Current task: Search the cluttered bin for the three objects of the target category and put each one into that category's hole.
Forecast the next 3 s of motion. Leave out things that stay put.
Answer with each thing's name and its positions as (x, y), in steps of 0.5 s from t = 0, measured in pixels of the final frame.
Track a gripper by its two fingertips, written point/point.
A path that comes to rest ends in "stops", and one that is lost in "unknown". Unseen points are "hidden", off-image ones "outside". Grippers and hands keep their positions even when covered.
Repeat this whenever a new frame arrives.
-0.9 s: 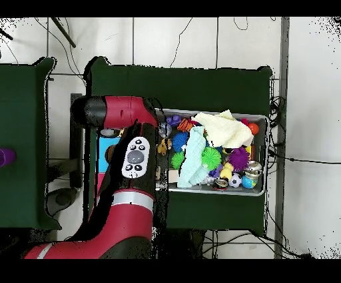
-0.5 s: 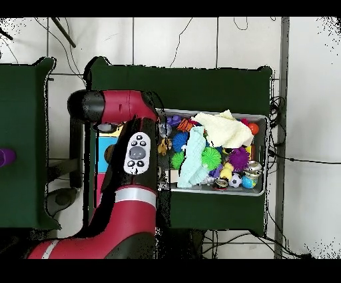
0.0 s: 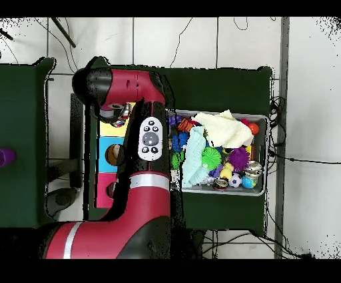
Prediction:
gripper: (117, 117)/(125, 118) (116, 116)/(125, 116) (115, 115)/(124, 115) (116, 115)/(124, 115) (117, 100)/(127, 100) (126, 86)/(139, 86) (133, 80)/(146, 79)

